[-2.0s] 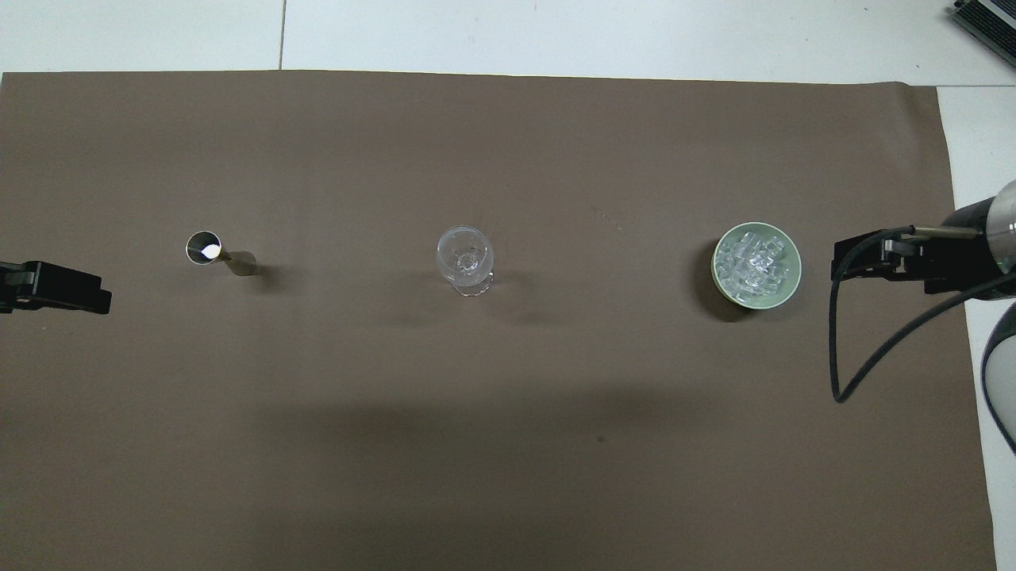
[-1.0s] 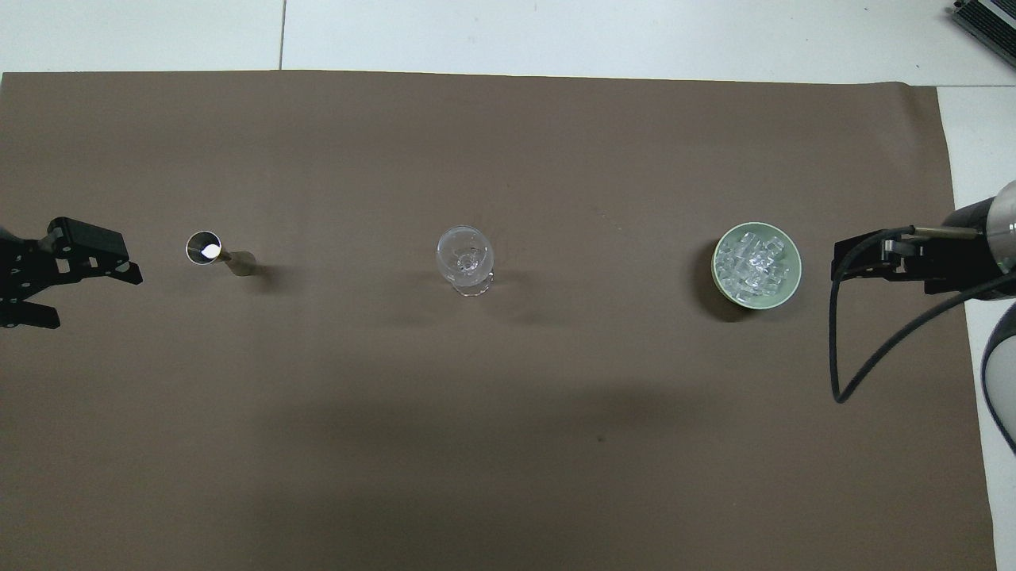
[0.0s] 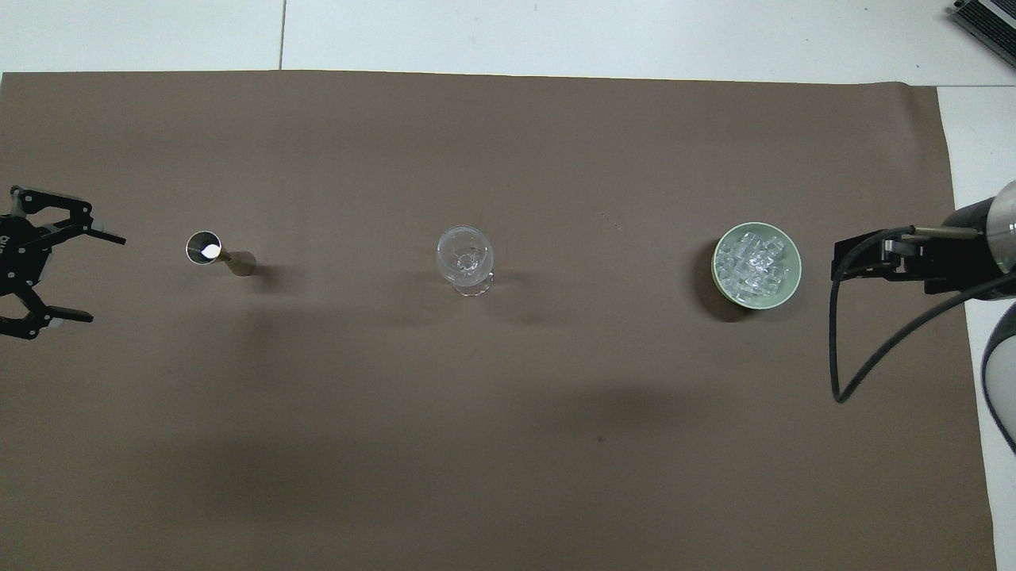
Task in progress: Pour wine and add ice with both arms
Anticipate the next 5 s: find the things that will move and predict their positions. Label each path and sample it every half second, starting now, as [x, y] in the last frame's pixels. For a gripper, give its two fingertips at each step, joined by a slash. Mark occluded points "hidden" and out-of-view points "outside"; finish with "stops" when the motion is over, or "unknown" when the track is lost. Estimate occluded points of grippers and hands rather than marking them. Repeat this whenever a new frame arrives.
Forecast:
robot's left gripper: [118, 239]/[88, 310] [126, 215]/[119, 284] [123, 212]/[125, 275] [149, 225]/[152, 284] [193, 235]/[197, 291] [218, 231]/[223, 287] [220, 231]/[225, 284] [230, 235]/[234, 277] [232, 240]/[235, 271] [234, 246]/[236, 263] [235, 248]/[237, 261]

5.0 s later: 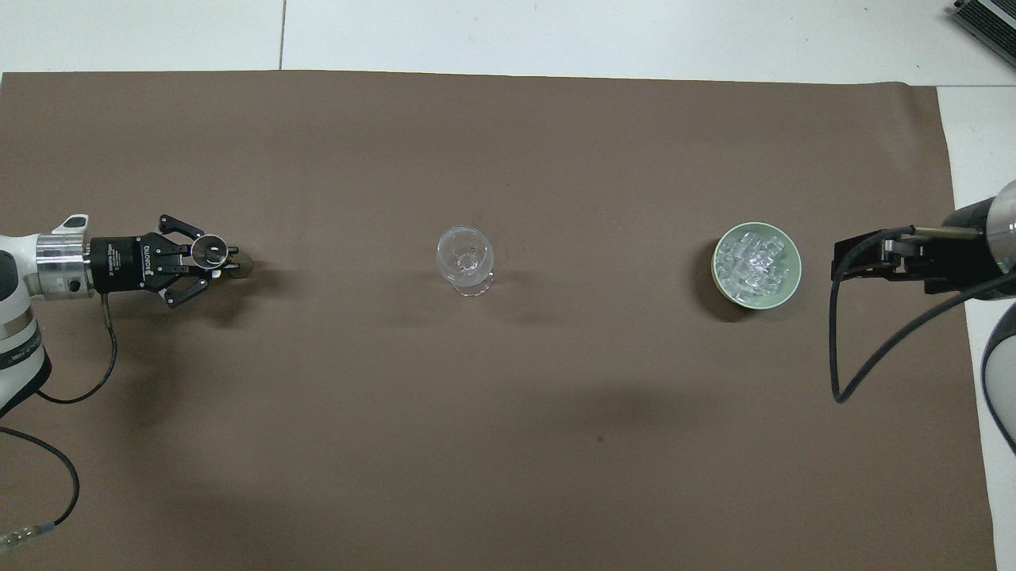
metal jigger: [225, 259] [216, 249] [247, 215] [306, 193] [357, 200] [394, 219] [412, 230] [413, 236] [415, 234] [423, 237] [427, 239]
robot's left gripper: [235, 248]/[237, 261] [228, 239]/[230, 252] [254, 204]/[256, 219] [323, 185]/[324, 200] [372, 196]/[372, 212] [400, 217]/[400, 232] [416, 224]/[415, 240] [421, 230]/[419, 245] [415, 224]/[412, 239] [426, 226]/[423, 242] [424, 225]/[421, 240]

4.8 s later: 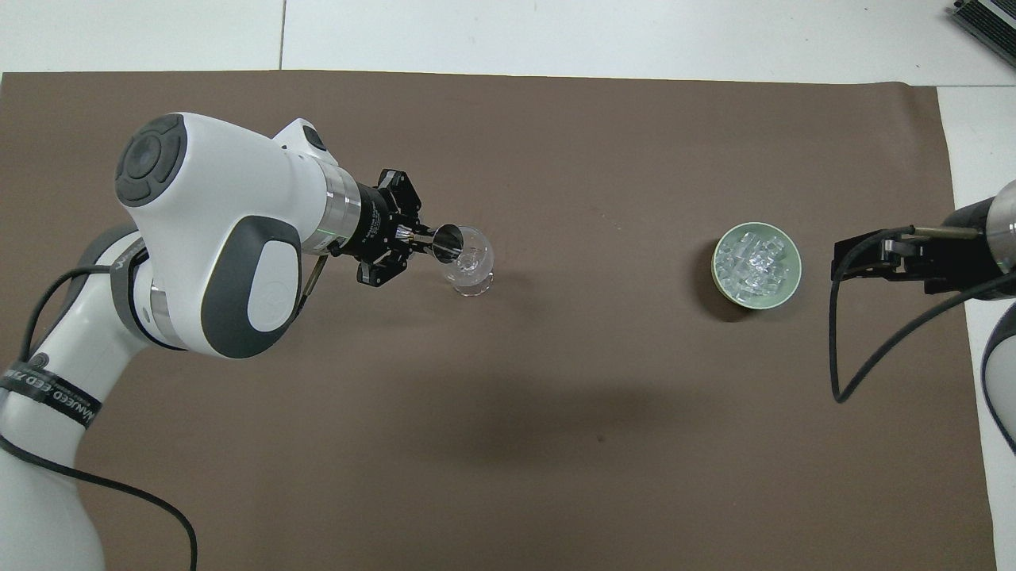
robot's left gripper: [424, 227]/[420, 243] [428, 224]/[424, 239] [425, 222]/[420, 237] [424, 223]/[418, 238] [424, 223]/[419, 238] [419, 217]/[414, 231] stops

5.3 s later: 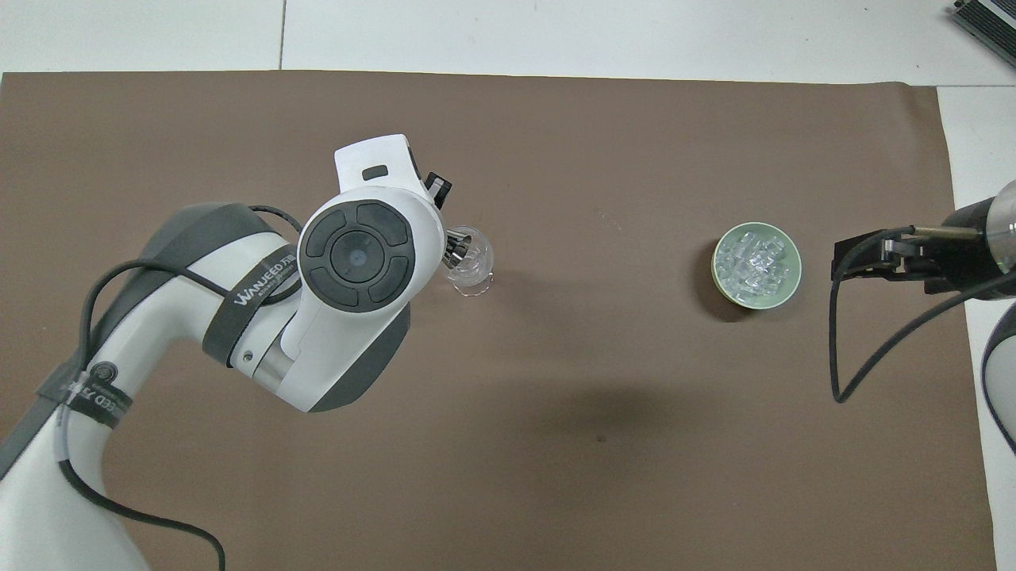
metal jigger: [444, 243] [448, 243] [447, 243] [446, 243] [444, 243] [443, 241] [443, 241] [440, 235] [403, 212] [349, 189] [270, 189]
robot's left gripper: [422, 215]/[415, 229] [423, 215]/[415, 229] [422, 215]/[414, 229] [422, 215]/[414, 229] [420, 214]/[412, 228] [418, 214]/[410, 228] [418, 213]/[410, 227] [417, 210]/[410, 225] [416, 203]/[412, 219] [339, 182]/[341, 199] [272, 185]/[277, 199]
robot's right gripper: [926, 282]/[838, 271] [927, 282]/[838, 271] [937, 282]/[848, 270] [936, 275]/[848, 266] [936, 274]/[848, 265] [938, 274]/[850, 265] [938, 274]/[850, 265] [936, 274]/[848, 265] [934, 274]/[846, 265] [933, 244]/[846, 236] [907, 231]/[825, 223]

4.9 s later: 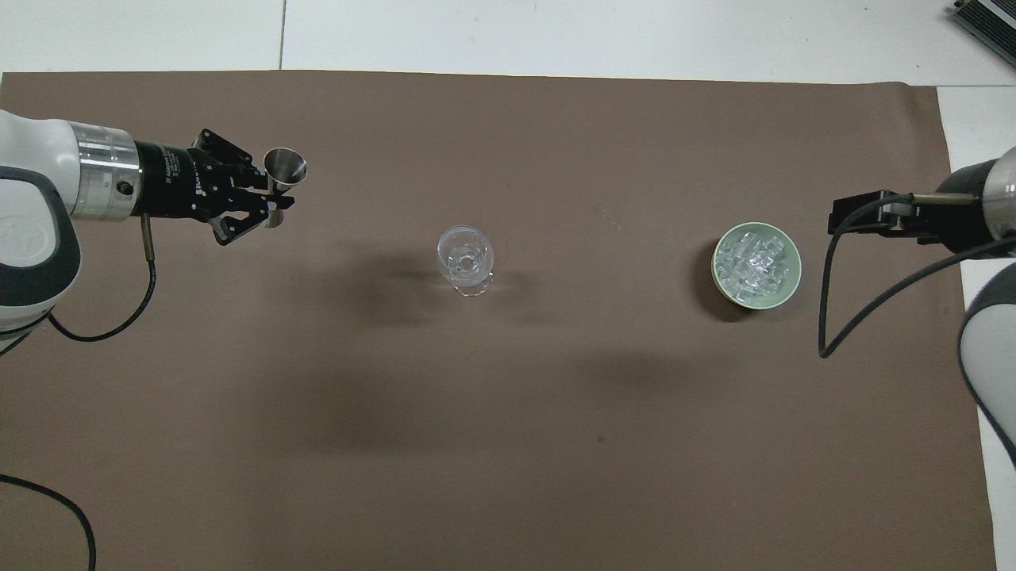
metal jigger: [281, 184] [214, 215] [186, 245] [194, 260] [203, 267] [211, 270] [219, 271] stops
robot's left gripper: [282, 183]/[286, 197] [225, 210]/[229, 224] [196, 239]/[199, 252] [205, 247]/[210, 259] [215, 254]/[219, 267] [224, 259]/[229, 271] [227, 259]/[232, 271] [231, 258]/[238, 275] [219, 246]/[236, 291] [200, 252]/[212, 307] [133, 235]/[132, 296]
robot's right gripper: [918, 233]/[833, 224] [862, 225]/[789, 219] [829, 238]/[763, 235] [805, 251]/[747, 250] [795, 258]/[738, 260] [801, 260]/[746, 263] [799, 259]/[744, 263] [781, 260]/[726, 263] [781, 260]/[727, 263] [762, 259]/[741, 260] [762, 257]/[743, 258]

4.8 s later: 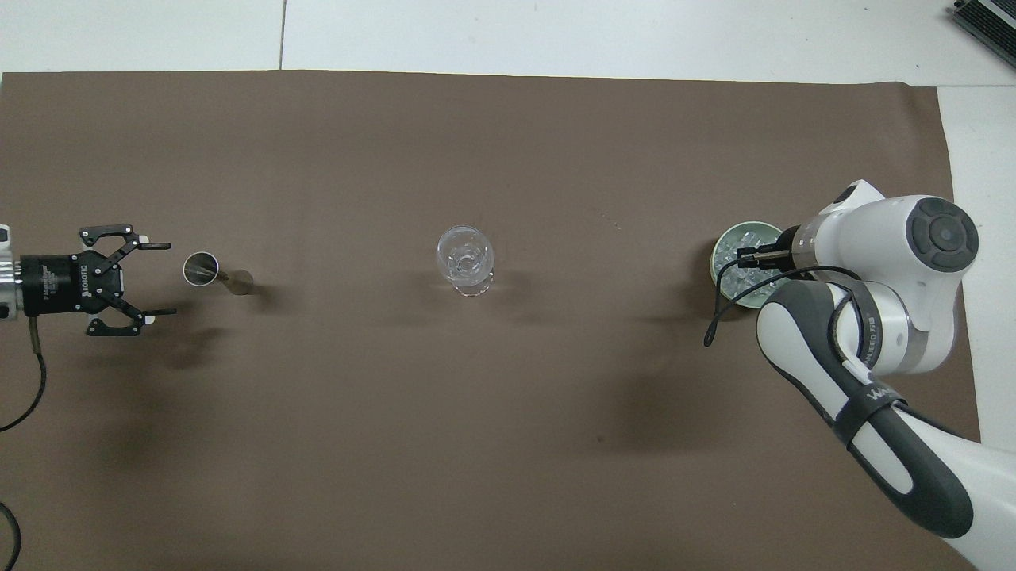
clear ice cube: [752, 266] [762, 254] [801, 228] [804, 224] [717, 239] [627, 246] hidden [478, 233] [463, 240] [465, 245] [464, 251]
robot's left gripper: [168, 246]/[173, 305] [103, 226]/[91, 286] [70, 226]/[28, 270] [121, 238]/[57, 261] [163, 248]/[92, 262] [115, 267]/[31, 277] [99, 288]/[6, 295] [101, 287]/[9, 295] [102, 287]/[11, 296] [85, 287]/outside [85, 287]/outside
robot's right gripper: [762, 259]/[742, 260] [769, 243]/[749, 244] [804, 212]/[781, 214] [820, 211]/[793, 212] [719, 229]/[690, 229] [635, 237]/[606, 235] [548, 236]/[520, 231] [504, 221]/[478, 215] [475, 223]/[450, 216] [478, 224]/[453, 218] [474, 231]/[451, 225]

